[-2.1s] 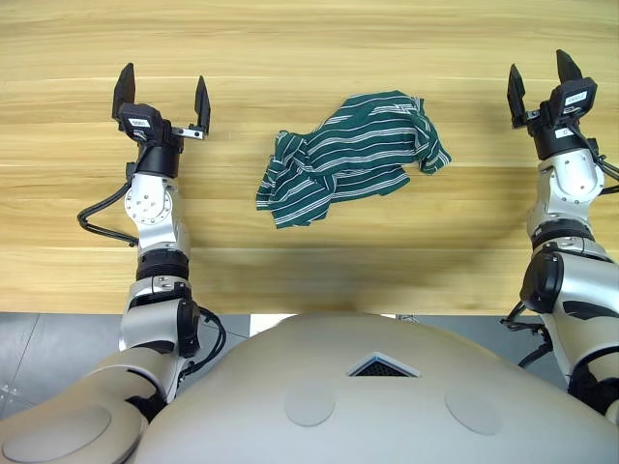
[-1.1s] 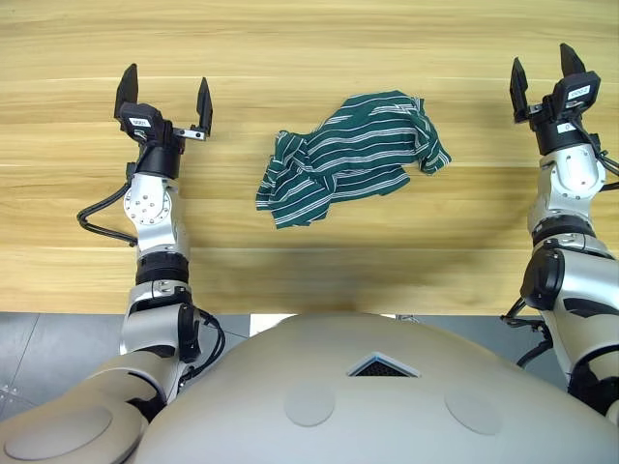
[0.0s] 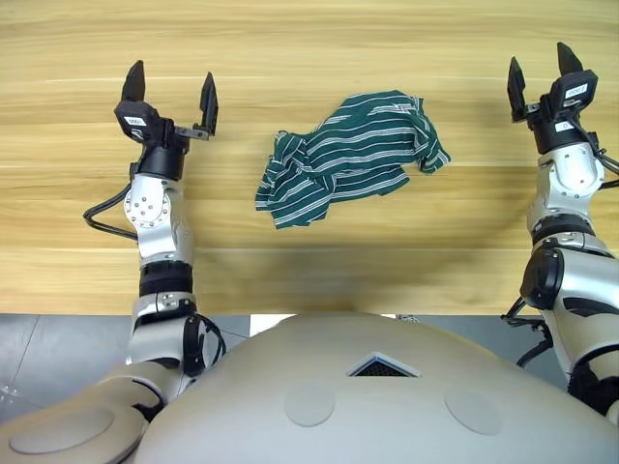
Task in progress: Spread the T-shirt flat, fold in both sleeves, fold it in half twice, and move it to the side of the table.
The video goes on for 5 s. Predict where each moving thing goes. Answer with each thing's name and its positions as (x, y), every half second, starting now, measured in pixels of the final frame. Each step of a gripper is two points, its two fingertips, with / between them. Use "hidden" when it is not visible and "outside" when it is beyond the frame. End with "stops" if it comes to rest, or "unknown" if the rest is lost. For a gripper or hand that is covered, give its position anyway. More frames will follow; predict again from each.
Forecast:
green striped T-shirt: (352, 156) (352, 156) (352, 156) (352, 156) (350, 157) (350, 156) (350, 155) (347, 153) (348, 119) (330, 74) (334, 143)
left gripper: (140, 61)/(210, 72) (213, 120)/(277, 146) (238, 134)/(287, 154) (259, 150)/(283, 162) (265, 160)/(272, 162) (274, 159)/(280, 162) (277, 157)/(284, 161) (262, 150)/(269, 154) (216, 82)/(224, 85) (127, 20)/(139, 21) (219, 122)/(227, 125)
right gripper: (514, 57)/(559, 43) (495, 68)/(544, 40) (475, 72)/(521, 43) (465, 79)/(510, 48) (428, 129)/(465, 89) (421, 134)/(442, 112) (420, 135)/(427, 128) (443, 120)/(447, 113) (483, 57)/(486, 49) outside (406, 131)/(407, 125)

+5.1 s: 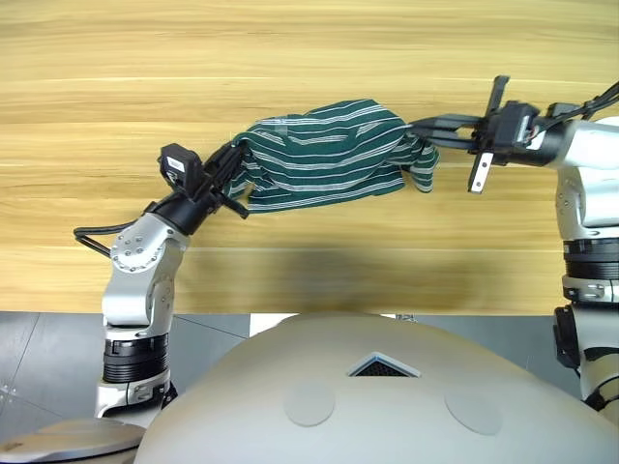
green striped T-shirt: (335, 157) (330, 159) (329, 160) (329, 160) (328, 142) (326, 112) (324, 82) (324, 24) (280, 5) (286, 7) (321, 131)
left gripper: (238, 142)/(245, 146) (226, 156)/(233, 160) (224, 161)/(231, 165) (230, 164)/(237, 168) (192, 133)/(200, 136) (124, 77)/(136, 80) (56, 21)/(72, 23) outside outside outside (244, 254)/(246, 260)
right gripper: (406, 131)/(407, 125) (395, 148)/(397, 134) (391, 159)/(396, 141) (395, 164)/(403, 142) (435, 138)/(444, 117) (500, 93)/(508, 78) (565, 47)/(572, 38) outside outside outside (452, 214)/(453, 206)

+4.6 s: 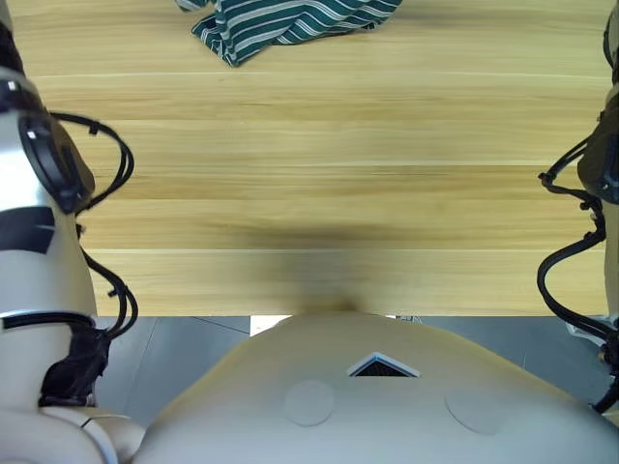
green striped T-shirt: (290, 8) (329, 162) (330, 168) (330, 172) (332, 172) (335, 172) (339, 174) (345, 173) stops
left gripper: outside (244, 254)/(246, 260) (209, 245)/(217, 264) (170, 220)/(189, 238) (175, 214)/(198, 221) (200, 219)/(214, 222) (210, 203)/(218, 205) (252, 209)/(258, 213) (287, 223)/(294, 231) (284, 218)/(304, 237) (279, 218)/(308, 240)
right gripper: outside (452, 214)/(453, 206) (445, 182)/(449, 156) (402, 168)/(407, 134) (361, 179)/(363, 151) (361, 184)/(361, 158) (363, 187)/(363, 161) (363, 189)/(363, 163) (362, 189)/(362, 163) (406, 189)/(411, 160) (456, 200)/(471, 181)

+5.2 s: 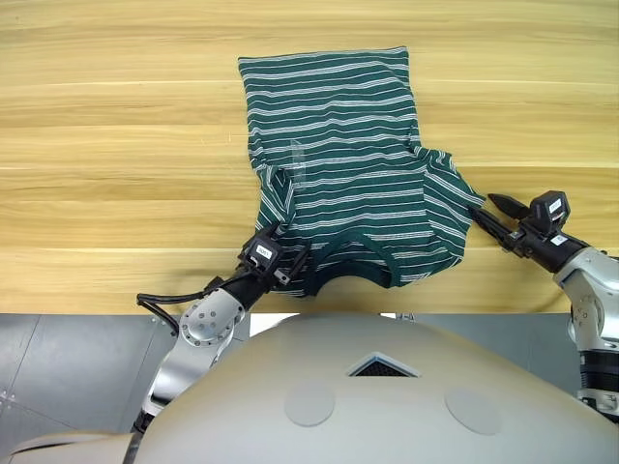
green striped T-shirt: (346, 171) (344, 171) (343, 171) (342, 169) (340, 169) (334, 179) (329, 185) stops
left gripper: (280, 221)/(310, 241) (275, 219)/(303, 244) (276, 219)/(305, 243) (289, 211)/(317, 235) (290, 213)/(318, 235) (278, 225)/(303, 252) (232, 226)/(260, 263) (181, 222)/(210, 269) (181, 218)/(200, 268) (196, 217)/(207, 269) (234, 219)/(240, 271)
right gripper: (469, 207)/(488, 195) (464, 202)/(472, 195) (468, 191)/(472, 186) (411, 205)/(412, 199) (387, 229)/(387, 204) (406, 214)/(409, 178) (446, 253)/(441, 204) (451, 273)/(440, 214) (426, 272)/(414, 219) (409, 267)/(399, 226) (404, 256)/(399, 234)

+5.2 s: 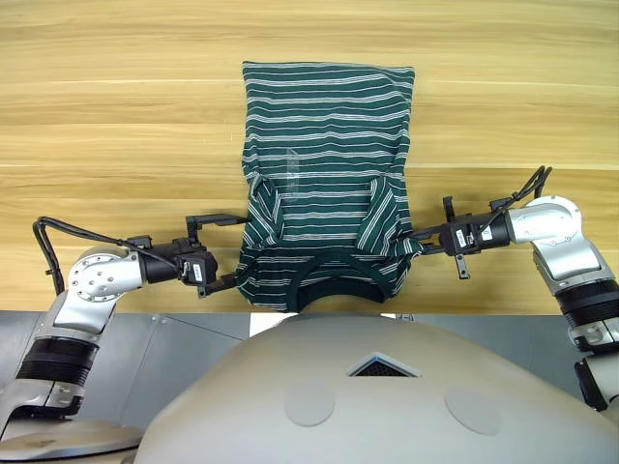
green striped T-shirt: (327, 185) (328, 185) (327, 185) (334, 162) (345, 124) (344, 113) (344, 113) (344, 112) (344, 112) (349, 115) (362, 145)
left gripper: (250, 220)/(252, 272) (261, 239)/(262, 270) (255, 253)/(256, 266) (248, 199)/(249, 207) (247, 102)/(248, 111) (251, 89)/(253, 97) (265, 79)/(285, 107) (280, 70)/(316, 117) (300, 75)/(340, 131) (316, 93)/(347, 146) (336, 127)/(357, 182)
right gripper: (401, 252)/(399, 237) (400, 251)/(397, 235) (412, 244)/(410, 228) (430, 184)/(428, 167) (444, 92)/(443, 74) (425, 71)/(424, 60) (418, 77)/(423, 51) (411, 82)/(423, 43) (385, 112)/(392, 68) (374, 121)/(375, 78) (382, 69)/(390, 21)

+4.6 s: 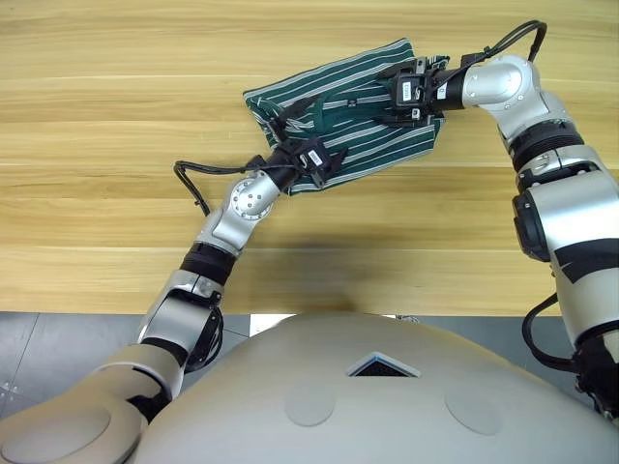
green striped T-shirt: (350, 116) (366, 152) (362, 150) (379, 173) (397, 196) (376, 152) (349, 135) (357, 139) (371, 145) stops
left gripper: (319, 96)/(348, 149) (340, 134)/(359, 190) (133, 0)/(234, 13) (117, 1)/(218, 10) (101, 3)/(202, 8) (112, 4)/(211, 13) (122, 5)/(218, 17) (169, 29)/(246, 68) (210, 97)/(251, 161) (271, 166)/(277, 224) (312, 162)/(314, 217)
right gripper: (373, 120)/(375, 76) (384, 56)/(394, 8) (325, 141)/(339, 106) (354, 175)/(361, 136) (383, 208)/(382, 165) (368, 168)/(371, 132) (341, 154)/(345, 118) (365, 161)/(368, 122) (424, 190)/(427, 146) (439, 216)/(440, 170) (415, 213)/(412, 174)

